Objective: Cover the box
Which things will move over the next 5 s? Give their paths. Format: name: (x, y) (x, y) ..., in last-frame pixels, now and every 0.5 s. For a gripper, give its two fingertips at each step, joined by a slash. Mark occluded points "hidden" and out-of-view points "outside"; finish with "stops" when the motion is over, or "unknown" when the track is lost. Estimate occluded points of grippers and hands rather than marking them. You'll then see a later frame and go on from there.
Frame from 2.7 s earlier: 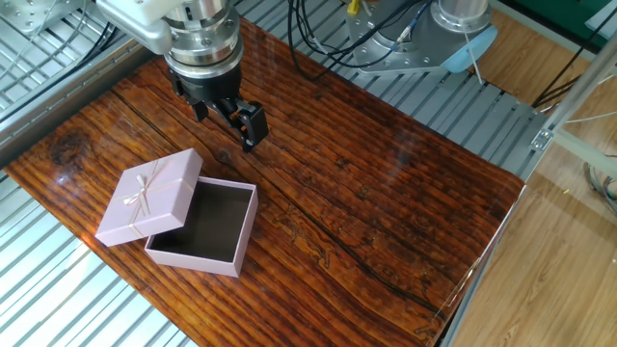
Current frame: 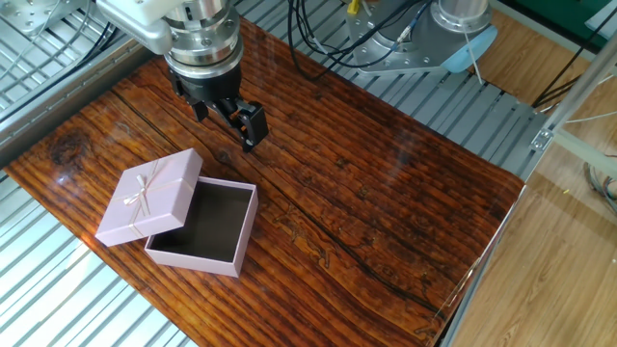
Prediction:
gripper: (247, 143)/(205, 115) (247, 143)/(205, 115) (247, 143)/(205, 115) (220, 138)/(219, 138) (187, 149)/(186, 149) (187, 129)/(186, 129) (193, 138)/(192, 138) (194, 145)/(192, 145) (197, 151)/(192, 150) (196, 162)/(184, 159) (193, 190)/(173, 184)

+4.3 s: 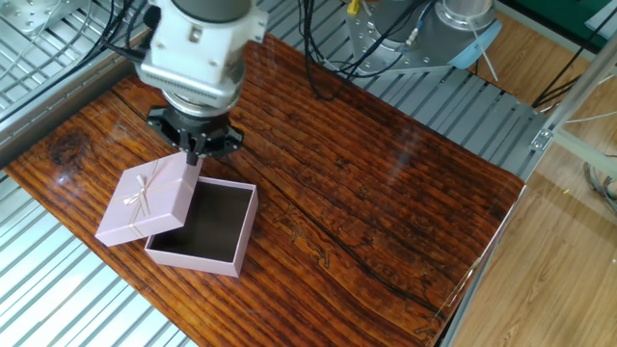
gripper: (197, 159)/(188, 156) (196, 181)/(176, 175) (185, 203)/(164, 195) (194, 212)/(167, 200) (195, 209)/(171, 197) (195, 207)/(172, 195) (197, 210)/(175, 198) (194, 199)/(175, 190) (203, 192)/(181, 183) (201, 209)/(179, 199) (204, 210)/(176, 196)

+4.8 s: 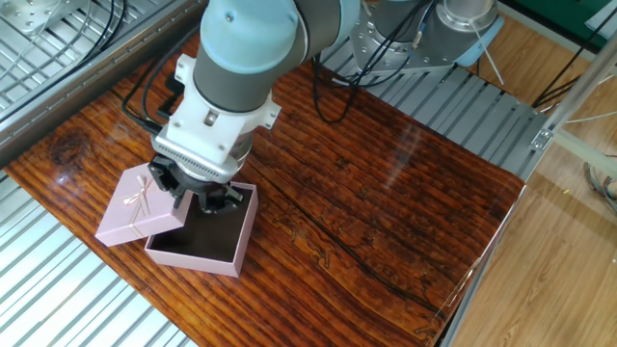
gripper: (200, 211)/(179, 201) (205, 210)/(174, 193) (198, 203)/(166, 186) (194, 209)/(163, 191) (195, 215)/(164, 196) (192, 220)/(164, 202) (185, 217)/(160, 200) (178, 210)/(157, 195) (178, 203)/(157, 189) (178, 207)/(157, 192) (179, 213)/(159, 199)

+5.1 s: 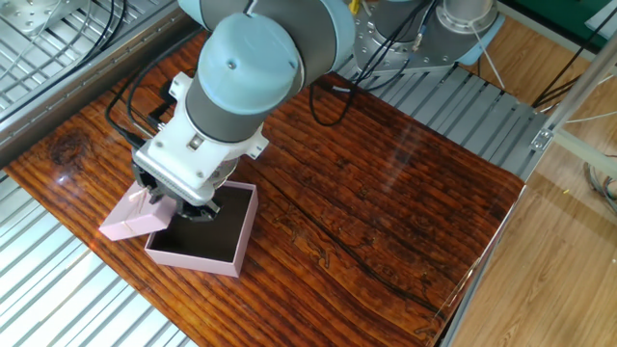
pink box lid with ribbon bow: (147, 197) (123, 198) (95, 196) (97, 204) (114, 202) (135, 202) (151, 202) (171, 205) (179, 202) (178, 194) (183, 195)
gripper: (175, 211)/(157, 198) (155, 204)/(134, 193) (135, 207)/(112, 200) (135, 214)/(112, 208) (152, 214)/(132, 207) (170, 213)/(151, 205) (188, 216)/(169, 207) (203, 221)/(186, 211) (205, 220)/(190, 211) (201, 213)/(189, 205) (206, 215)/(194, 207)

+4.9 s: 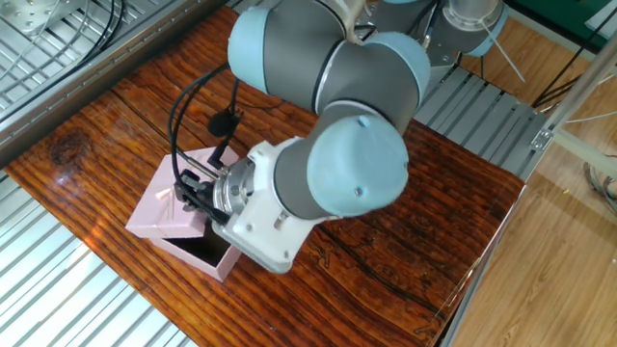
pink box lid with ribbon bow: (182, 194) (188, 199) (199, 201) (205, 204) (214, 209) (220, 214) (222, 218) stops
pink box base with dark interior: (205, 220) (205, 220) (207, 218) (209, 219) (217, 224) (223, 228) (228, 231) stops
gripper: (205, 214)/(193, 206) (208, 219)/(201, 213) (215, 219)/(208, 213) (216, 224)/(210, 218) (221, 230)/(216, 223) (226, 234)/(217, 224) (230, 256)/(215, 238) (242, 294)/(218, 261) (246, 313)/(222, 278) (251, 306)/(224, 274) (238, 283)/(225, 271)

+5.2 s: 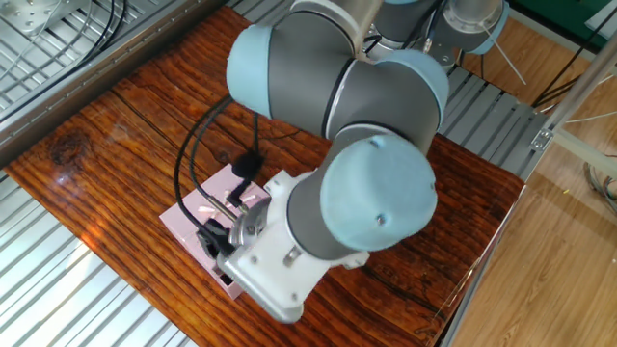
pink box lid with ribbon bow: (224, 218) (224, 218) (224, 218) (224, 218) (224, 218) (224, 218) (224, 218) (224, 218) (227, 221) (230, 225) (233, 228)
gripper: (222, 266)/(222, 265) (206, 251)/(206, 251) (183, 228)/(183, 227) (160, 197)/(159, 196) (146, 179)/(146, 179) (149, 178)/(148, 178) (164, 186)/(164, 186) (172, 192)/(171, 192) (183, 199)/(182, 198) (192, 199)/(192, 198) (199, 197)/(198, 197)

